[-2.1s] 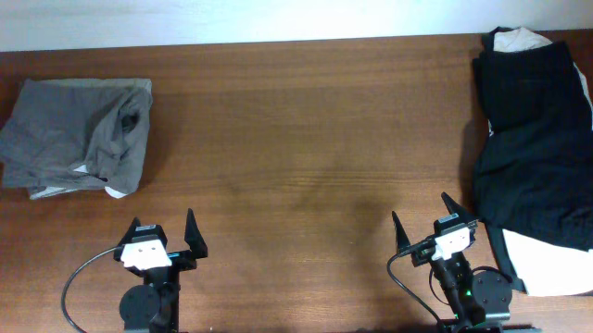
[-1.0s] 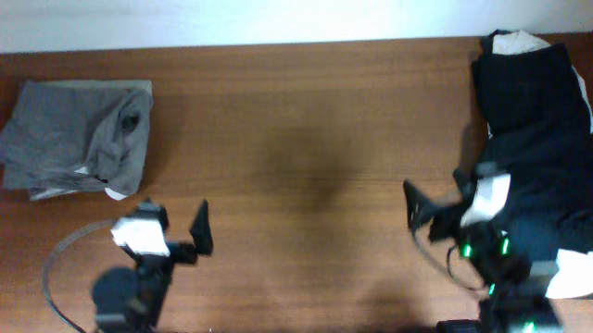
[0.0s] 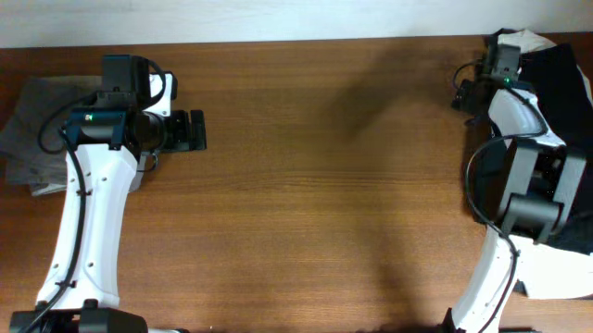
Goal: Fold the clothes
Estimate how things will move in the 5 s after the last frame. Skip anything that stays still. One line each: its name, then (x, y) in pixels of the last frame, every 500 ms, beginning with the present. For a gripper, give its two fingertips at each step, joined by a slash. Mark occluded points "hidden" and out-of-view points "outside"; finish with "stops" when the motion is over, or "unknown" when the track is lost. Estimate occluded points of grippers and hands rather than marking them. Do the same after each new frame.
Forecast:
black shorts: (536, 148) (491, 149) (310, 151) (309, 153) (300, 163) (292, 173) (287, 182) (291, 184) (291, 184) (289, 186) (307, 210)
robot's left gripper: (154, 137)/(202, 133) (149, 138)/(198, 134) (125, 125)/(168, 121) (195, 147)/(202, 147) (200, 198)/(200, 198) (174, 177)/(176, 177) (176, 177)/(177, 177) (177, 175)/(178, 175) (177, 174)/(178, 174) (176, 172)/(179, 172) (179, 181)/(179, 181)
robot's right gripper: (465, 97)/(503, 111) (440, 67)/(440, 67) (351, 122)/(375, 122) (404, 179)/(416, 184) (411, 180)/(426, 188) (361, 224)/(384, 234) (394, 223)/(394, 223) (388, 216)/(402, 223) (399, 226)/(407, 228) (381, 218)/(396, 223) (446, 209)/(446, 209)

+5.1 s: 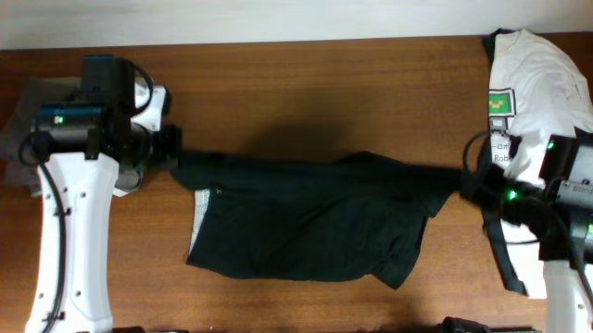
black shorts: (311, 216) (306, 177) (306, 177) (306, 177) (306, 177) (304, 180) (300, 184) (302, 181) (299, 191) (299, 191) (305, 191)
robot's left gripper: (172, 153)/(172, 153) (159, 91)/(191, 87) (177, 187)/(198, 184) (183, 212)/(206, 209) (202, 219)/(203, 219) (199, 221)/(200, 221) (194, 226)/(194, 226) (197, 234)/(197, 234) (194, 162)/(202, 161) (216, 174)/(227, 174) (216, 175)/(228, 175)
robot's right gripper: (459, 175)/(460, 175) (439, 100)/(449, 118) (412, 205)/(439, 222) (446, 209)/(465, 221) (390, 195)/(432, 208) (390, 272)/(397, 275) (394, 268)/(419, 280) (422, 260)/(427, 262) (391, 143)/(401, 148) (393, 75)/(411, 79) (373, 68)/(374, 68)

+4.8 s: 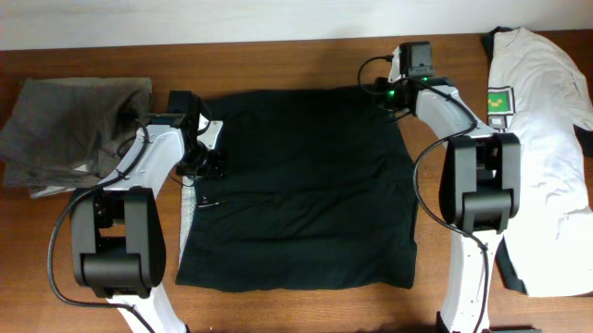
black shorts: (299, 191) (314, 191) (329, 191) (339, 191) (337, 191) (320, 192) (302, 194) (298, 193) (298, 191) (326, 183) (337, 179)
robot's left gripper: (216, 174)/(228, 174) (210, 176)/(229, 177) (203, 167)/(219, 168) (235, 178)/(249, 178) (248, 207)/(248, 207) (218, 196)/(218, 196) (190, 194)/(190, 194) (185, 183)/(207, 183) (195, 171)/(203, 171) (197, 163)/(205, 163) (211, 231)/(229, 229)
robot's right gripper: (372, 95)/(382, 97) (409, 91)/(433, 101) (413, 205)/(413, 205) (443, 200)/(461, 209) (439, 194)/(455, 203) (436, 226)/(442, 230) (426, 199)/(446, 210) (427, 188)/(446, 202) (395, 198)/(395, 198) (409, 141)/(409, 141) (434, 116)/(462, 126)

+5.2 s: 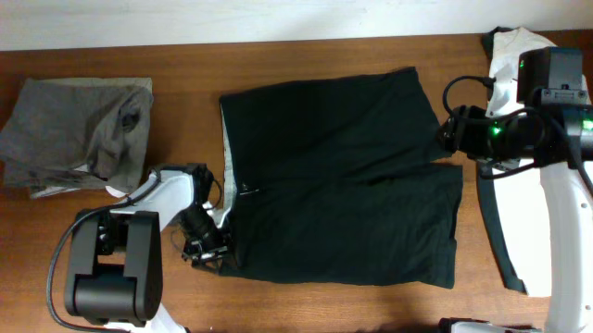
black shorts: (337, 179) (337, 177) (337, 174) (336, 178) (334, 185) (327, 182) (324, 180) (333, 179) (349, 172) (357, 184) (363, 191)
robot's left gripper: (223, 268)/(241, 263) (221, 243)/(221, 243) (216, 232)/(216, 232) (214, 241)/(214, 241) (200, 186)/(200, 186) (182, 156)/(194, 154) (189, 184)/(189, 184) (253, 208)/(259, 208) (210, 234)/(210, 234) (271, 145)/(275, 146) (221, 157)/(238, 155)
robot's right gripper: (436, 135)/(466, 146) (447, 219)/(471, 241) (420, 278)/(437, 300) (475, 234)/(475, 234) (418, 104)/(418, 105) (424, 160)/(441, 174) (434, 208)/(435, 208) (386, 125)/(389, 127) (415, 102)/(418, 106) (369, 194)/(372, 195) (394, 208)/(403, 210)

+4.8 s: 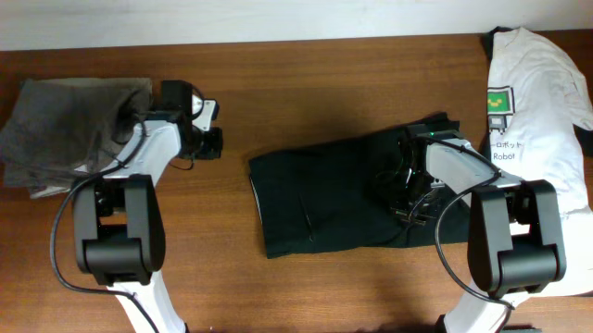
black shorts: (361, 191) (365, 192) (343, 181) (332, 178) (332, 178) (334, 178) (263, 174) (273, 175) (274, 178) (271, 185) (270, 187)
robot's left gripper: (219, 146)/(221, 146) (275, 179)/(280, 180) (227, 167)/(229, 167) (201, 148)/(226, 149) (211, 198)/(237, 181) (244, 188)/(245, 188) (236, 134)/(236, 134) (283, 170)/(320, 176) (220, 165)/(248, 164) (219, 207)/(232, 204) (244, 144)/(245, 144)
robot's right gripper: (408, 228)/(408, 228) (389, 189)/(389, 189) (420, 175)/(420, 175) (376, 157)/(384, 159) (360, 193)/(361, 193) (361, 194)/(362, 194) (411, 167)/(411, 167) (411, 170)/(411, 171) (292, 179)/(311, 174) (369, 211)/(375, 211) (317, 173)/(317, 173)

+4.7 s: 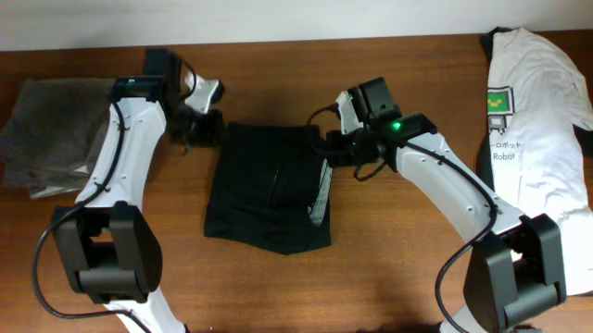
black shorts: (270, 187) (271, 187) (271, 188) (270, 178) (277, 166) (287, 164) (305, 164) (316, 164) (223, 117) (66, 48) (55, 70)
robot's left gripper: (224, 141)/(231, 141) (220, 141)/(234, 141) (247, 186)/(258, 186) (239, 143)/(245, 144) (219, 174)/(225, 174) (209, 152)/(243, 152) (245, 172)/(266, 150) (268, 173)/(286, 154) (263, 155)/(264, 154) (53, 80)/(54, 79) (74, 77)/(74, 76)
robot's right gripper: (325, 154)/(327, 154) (372, 193)/(373, 193) (293, 152)/(297, 151) (355, 192)/(356, 192) (299, 155)/(299, 155) (328, 162)/(331, 162) (329, 170)/(331, 170) (334, 178)/(334, 178) (368, 166)/(369, 166) (384, 152)/(385, 152) (386, 155)/(387, 155)

